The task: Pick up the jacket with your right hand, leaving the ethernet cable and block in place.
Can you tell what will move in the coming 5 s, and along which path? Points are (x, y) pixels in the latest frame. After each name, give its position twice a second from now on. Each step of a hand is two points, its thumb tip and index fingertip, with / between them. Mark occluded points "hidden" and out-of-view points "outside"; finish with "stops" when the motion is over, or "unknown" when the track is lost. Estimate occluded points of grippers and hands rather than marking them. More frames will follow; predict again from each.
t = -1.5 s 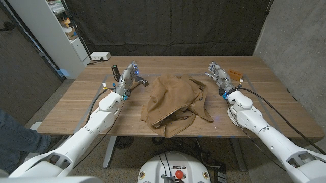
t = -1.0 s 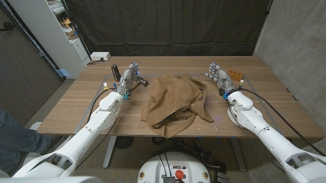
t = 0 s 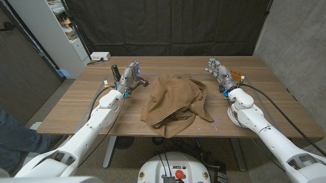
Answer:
right robot hand: (205, 69)/(212, 58) (204, 66)/(211, 55) (203, 64)/(209, 53) (201, 61)/(207, 50) (199, 58)/(205, 47) (198, 56)/(203, 44) (197, 54)/(201, 43) (196, 53)/(199, 41) (195, 52)/(197, 41) (193, 53)/(194, 42) (191, 52)/(191, 42)

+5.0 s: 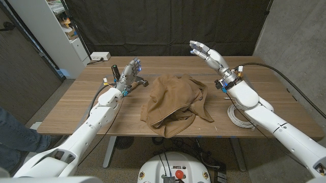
right robot hand: (191, 52)/(191, 42) (189, 52)/(187, 42) (187, 53)/(184, 42) (184, 54)/(181, 42) (181, 57)/(179, 43) (179, 61)/(176, 44) (178, 64)/(173, 44) (177, 67)/(171, 45) (177, 70)/(170, 47) (176, 74)/(169, 49) (176, 76)/(167, 50)

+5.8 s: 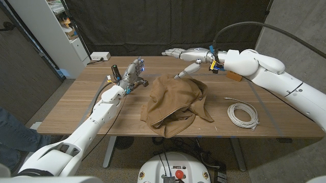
right robot hand: (175, 78)/(162, 53) (175, 79)/(162, 55) (174, 82)/(161, 60) (174, 85)/(160, 64) (171, 88)/(158, 67) (170, 90)/(157, 70) (171, 92)/(157, 73) (171, 94)/(157, 76) (170, 97)/(157, 79) (170, 99)/(157, 81) (170, 101)/(158, 84)

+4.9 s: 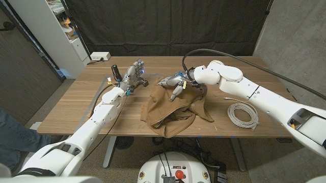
right robot hand: (170, 101)/(158, 84) (171, 102)/(158, 86) (170, 104)/(159, 88) (170, 102)/(159, 89) (170, 99)/(160, 89) (170, 96)/(162, 89) (170, 95)/(161, 89) (170, 95)/(161, 89) (170, 92)/(161, 87) (170, 87)/(160, 81) (171, 82)/(160, 76)

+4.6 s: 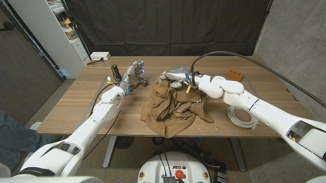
brown zip jacket: (175, 105) (176, 103) (176, 102) (176, 99) (176, 94) (177, 89) (178, 83) (180, 76) (184, 68) (187, 59) (189, 50)
right robot hand: (170, 86)/(160, 80) (171, 81)/(160, 76) (171, 77)/(160, 71) (171, 70)/(159, 66) (172, 60)/(161, 54) (175, 53)/(163, 45) (178, 44)/(166, 36) (181, 34)/(169, 25) (184, 22)/(171, 12) (187, 11)/(174, 3) outside

